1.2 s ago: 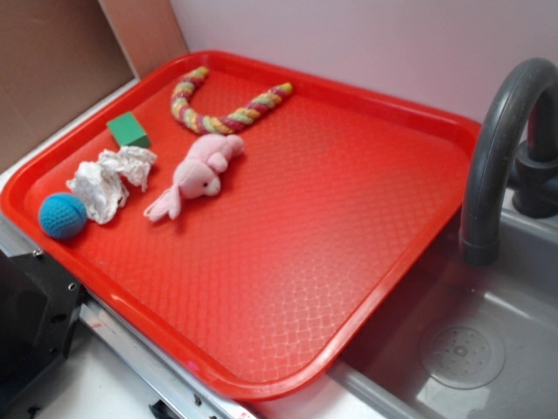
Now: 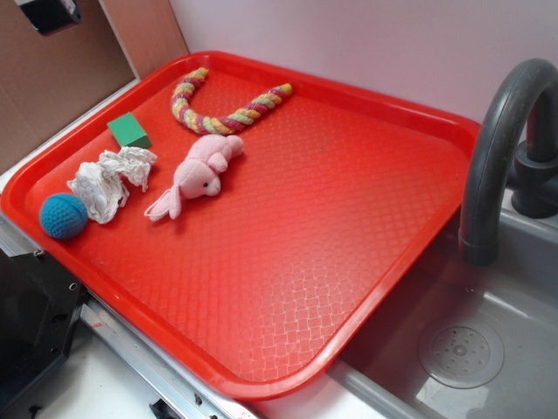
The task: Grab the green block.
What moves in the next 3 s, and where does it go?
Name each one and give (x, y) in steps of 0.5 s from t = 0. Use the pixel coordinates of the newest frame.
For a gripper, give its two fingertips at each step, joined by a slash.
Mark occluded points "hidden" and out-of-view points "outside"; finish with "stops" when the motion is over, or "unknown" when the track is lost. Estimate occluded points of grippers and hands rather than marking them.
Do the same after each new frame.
green block: (129, 133) (129, 133) (129, 133) (129, 133) (114, 100) (96, 58) (78, 17)
robot's right gripper: (7, 50)/(74, 27) (61, 88)/(121, 62) (98, 119)/(152, 95) (116, 148)/(166, 125) (119, 157)/(155, 139) (102, 104)/(144, 93) (94, 20)/(137, 11)

